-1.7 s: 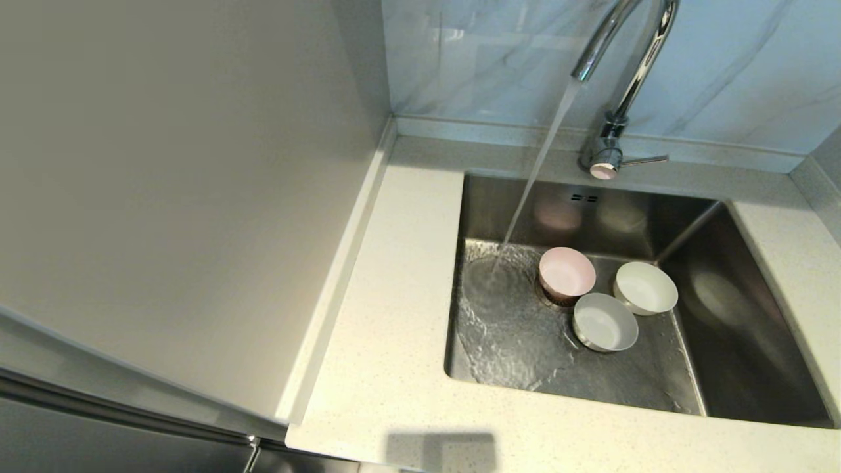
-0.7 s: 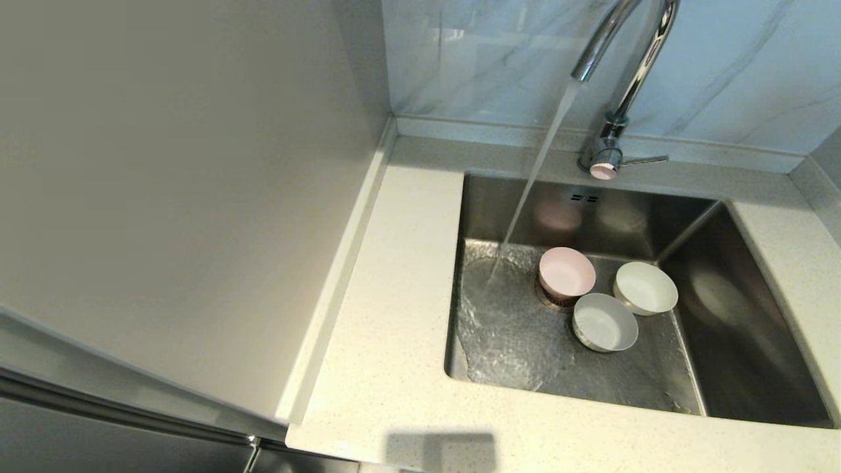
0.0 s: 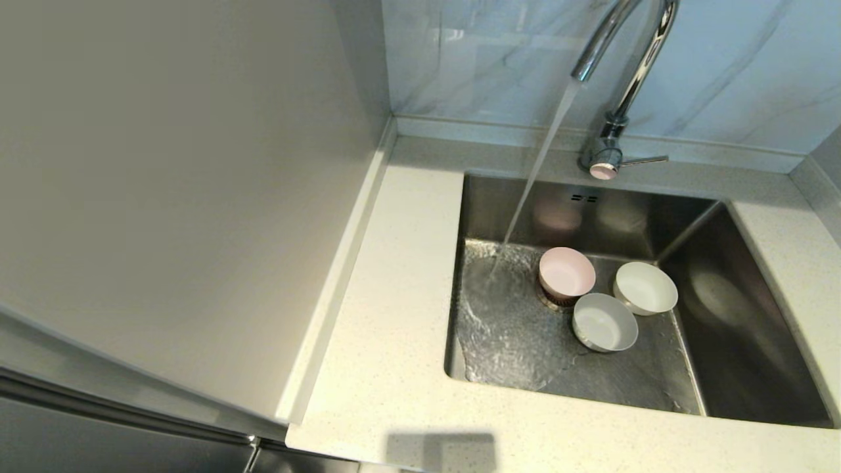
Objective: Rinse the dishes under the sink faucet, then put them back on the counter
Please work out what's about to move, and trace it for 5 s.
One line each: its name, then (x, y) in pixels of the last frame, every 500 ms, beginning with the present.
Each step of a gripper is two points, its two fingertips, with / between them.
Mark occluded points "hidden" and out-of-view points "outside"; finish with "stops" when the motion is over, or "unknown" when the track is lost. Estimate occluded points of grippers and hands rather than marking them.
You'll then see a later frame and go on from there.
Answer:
robot's right gripper: outside outside outside outside outside outside outside outside (829, 308)/(831, 308) (763, 242)/(764, 242) (669, 181)/(670, 181)

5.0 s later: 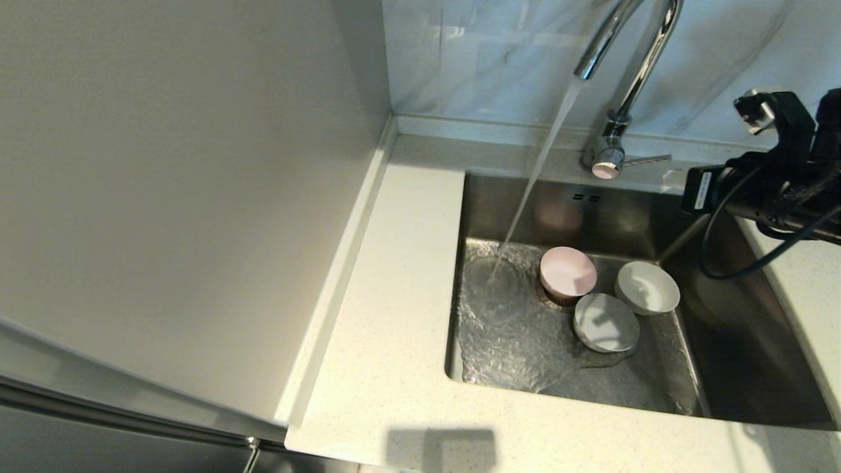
robot's right gripper: (669, 181)/(670, 181) (657, 177)/(658, 177) (647, 163)/(648, 163) (644, 162)/(646, 162) (666, 200)/(668, 200) (681, 182)/(682, 182) (663, 157)/(665, 157) (650, 149)/(652, 149) (662, 156)/(663, 156) (699, 250)/(700, 250) (673, 255)/(681, 254)

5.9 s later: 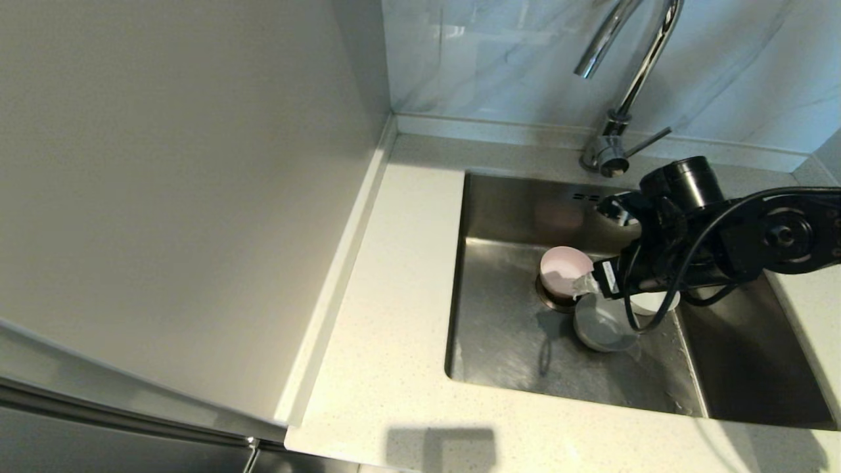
pink bowl: (568, 273) (568, 273) (568, 273) (568, 273) (568, 273) hidden hidden (587, 260) (610, 264) (601, 270) (579, 276)
robot's right gripper: (579, 287)/(625, 276) (540, 286)/(585, 274) (531, 277)/(576, 266) (526, 278)/(570, 268) (529, 277)/(571, 268) (539, 278)/(568, 272) (554, 272)/(555, 272) (560, 259)/(561, 259) (584, 251)/(586, 251) (590, 258)/(591, 259) (566, 233)/(567, 235)

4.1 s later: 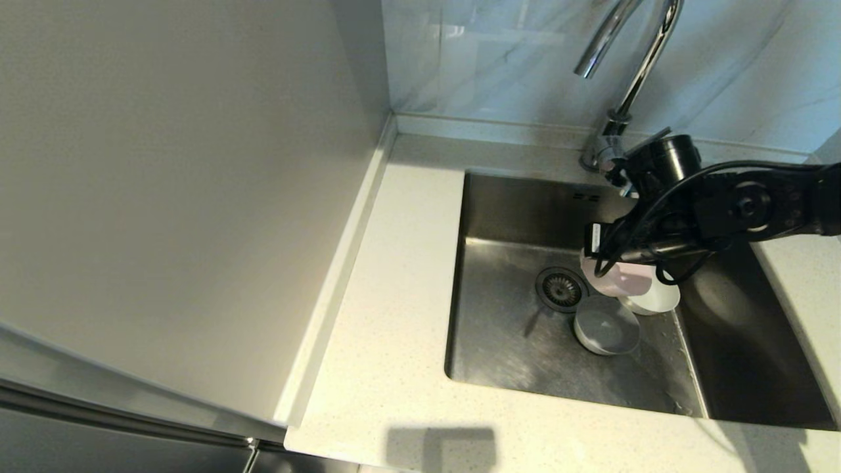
pink bowl: (618, 265) (595, 271) (573, 277) (568, 273) (577, 265) (592, 259) (630, 240) (712, 209) (761, 177) (789, 172) (804, 179)
robot's right gripper: (590, 255)/(591, 255) (586, 249)/(587, 251) (554, 233)/(555, 235) (534, 207)/(535, 209) (533, 204)/(534, 206) (552, 191)/(552, 194) (594, 199)/(595, 201) (712, 226)/(714, 226) (720, 188)/(722, 187) (748, 185)/(750, 184) (769, 196)/(771, 195)

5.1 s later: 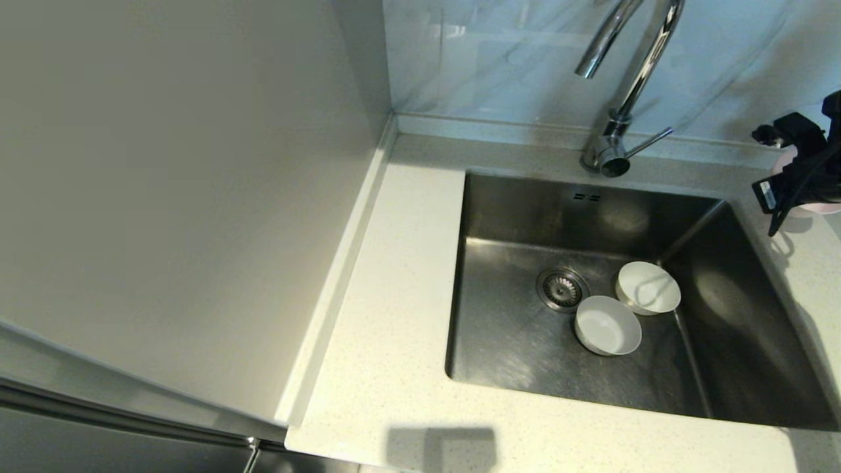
pink bowl: (807, 181) (805, 193) (798, 201) stops
robot's right gripper: (771, 195)/(772, 194) (768, 202)/(770, 202) (753, 207)/(783, 197) (746, 162)/(802, 143) (673, 210)/(726, 193) (636, 258)/(690, 244) (619, 280)/(671, 268) (604, 278)/(653, 269) (602, 287)/(650, 278) (612, 288)/(636, 284) (629, 285)/(630, 285)

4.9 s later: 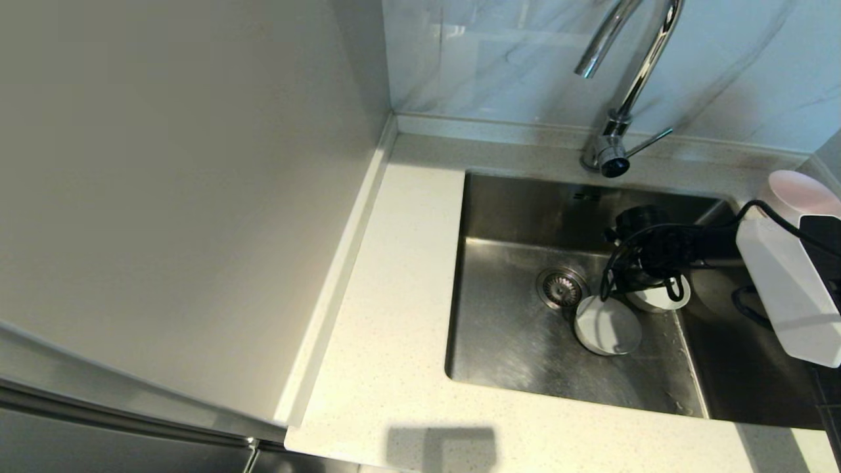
white bowl: (656, 285) (677, 270) (681, 285) (659, 317) (609, 336) (544, 322) (653, 286) (736, 257) (790, 237) (840, 219) (839, 236)
robot's right gripper: (628, 287)/(629, 287) (646, 270)/(647, 270) (663, 269)/(664, 269) (628, 275)/(629, 276) (566, 284)/(567, 287) (503, 260)/(504, 262) (591, 270)/(592, 271) (746, 237)/(748, 237) (792, 225)/(794, 224) (823, 237)/(825, 237) (820, 256)/(821, 255)

